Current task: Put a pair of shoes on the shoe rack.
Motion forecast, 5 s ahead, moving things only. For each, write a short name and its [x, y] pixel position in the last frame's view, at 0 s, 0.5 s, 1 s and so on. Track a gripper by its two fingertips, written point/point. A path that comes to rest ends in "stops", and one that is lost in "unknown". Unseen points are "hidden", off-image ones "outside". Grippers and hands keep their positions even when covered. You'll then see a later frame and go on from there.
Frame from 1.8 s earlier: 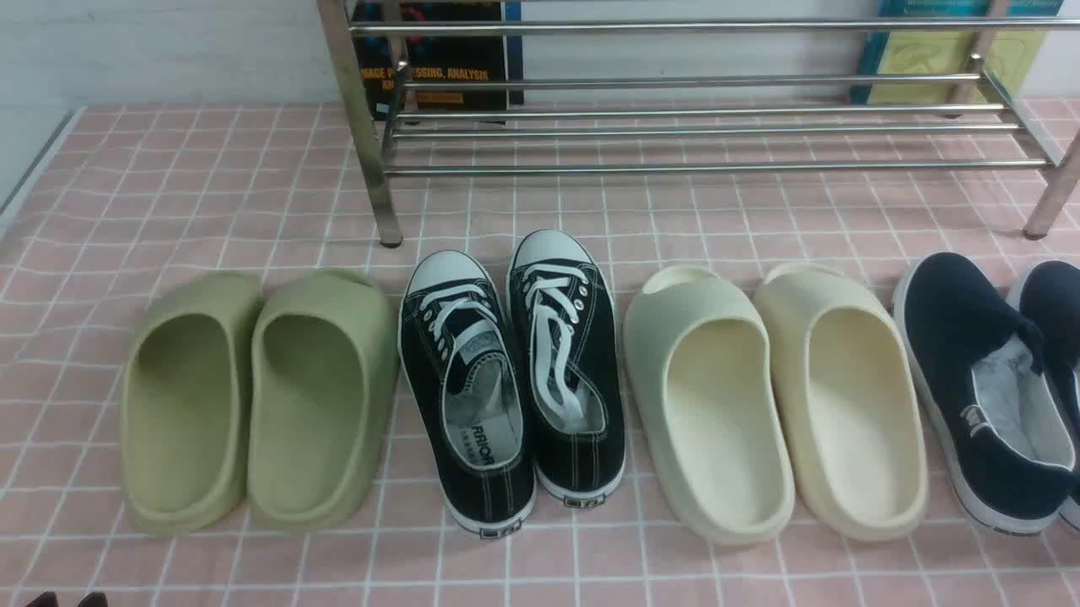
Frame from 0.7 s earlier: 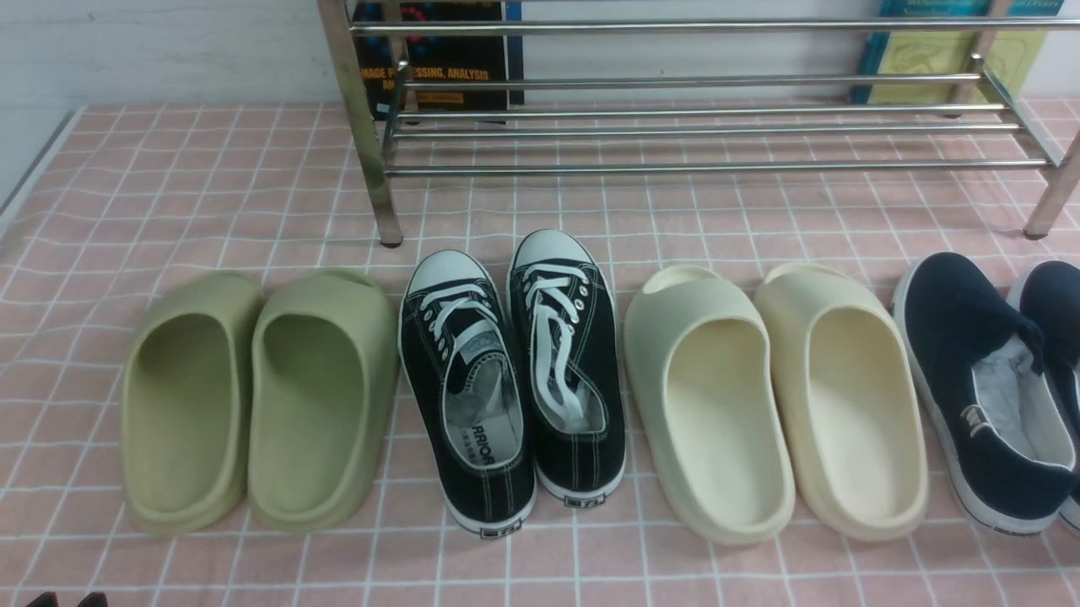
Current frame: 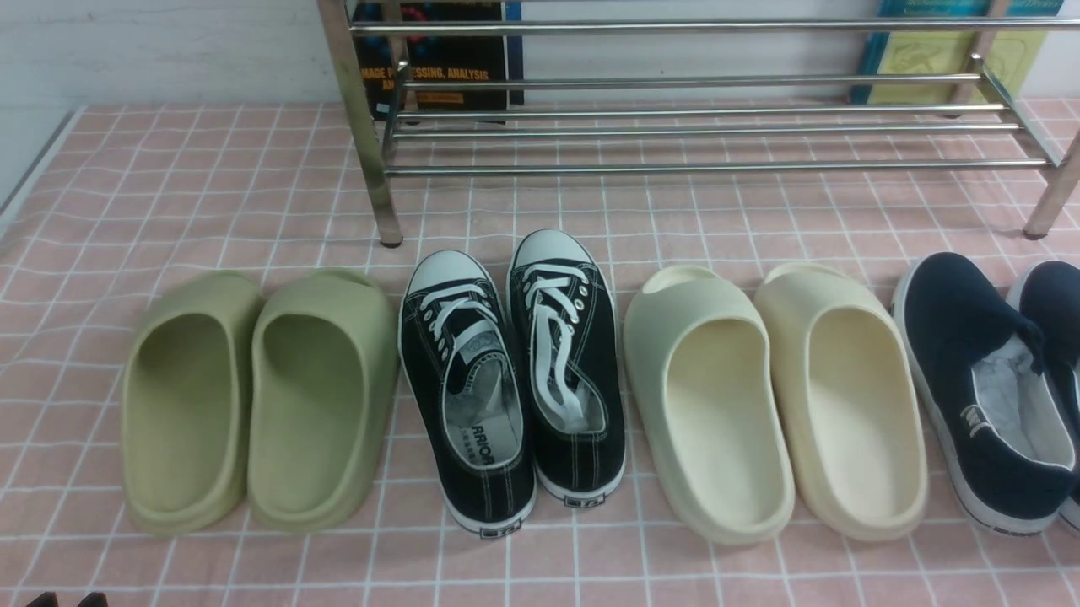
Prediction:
navy slip-on shoe: [989, 393] [989, 393] [989, 393] [989, 393] [989, 393] [995, 383] [981, 273] [866, 161] [833, 133] [827, 125] [830, 123]
robot's right gripper: outside outside outside outside [976, 394]/[1031, 388] [974, 421]/[979, 421] [992, 311]/[997, 310] [836, 188]/[840, 186] [789, 153]/[793, 152] [793, 154]/[799, 151] [809, 101]/[856, 83]

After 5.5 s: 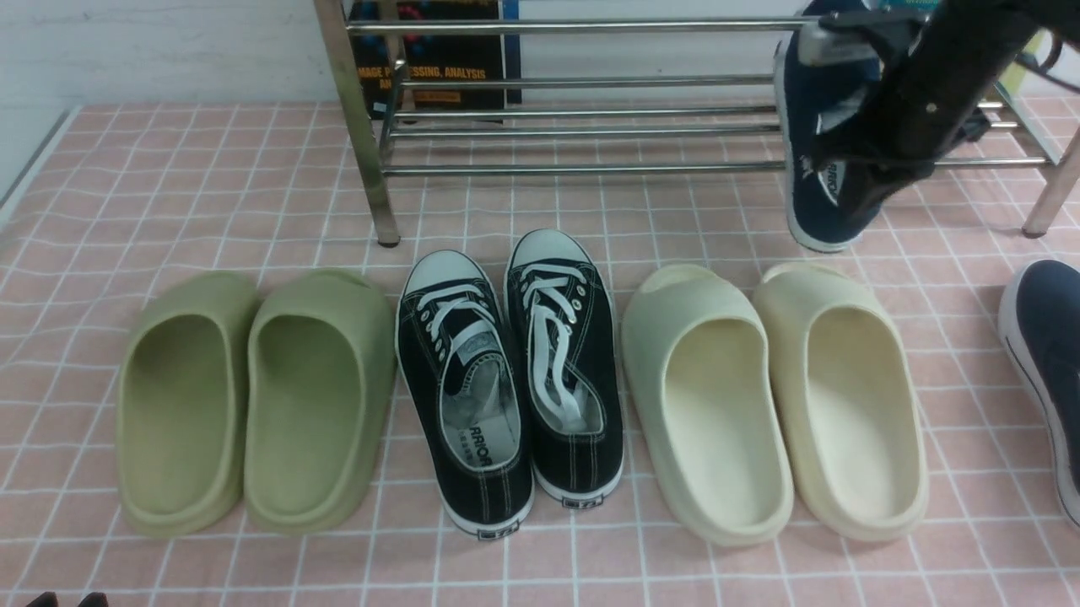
navy slip-on shoe: [1066, 388] [1066, 388] [1066, 388] [1066, 388] [1066, 388] [1066, 388] [1056, 219] [1010, 180] [963, 141] [935, 118] [937, 119]
robot's right gripper: [846, 207]/[846, 207] [858, 243]/[858, 243] [863, 207]/[864, 207] [915, 168]/[920, 167] outside [1067, 444]/[1072, 444] outside [988, 162]/[991, 162] [922, 152]/[925, 151] [904, 132]/[943, 126] outside

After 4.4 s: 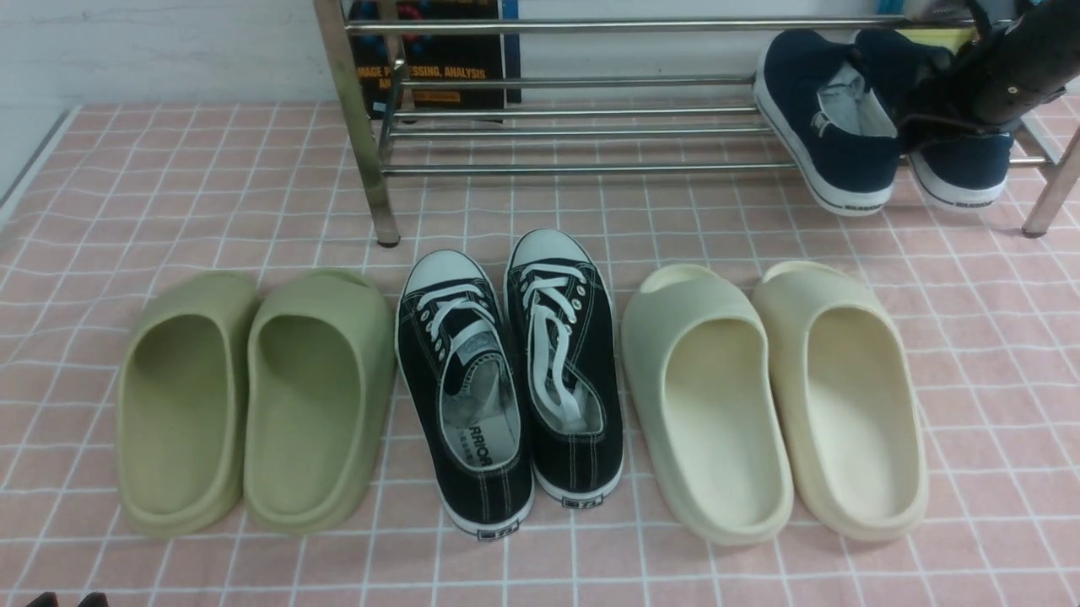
robot's right gripper: [902, 139]/[936, 134] outside outside outside outside outside outside outside stops

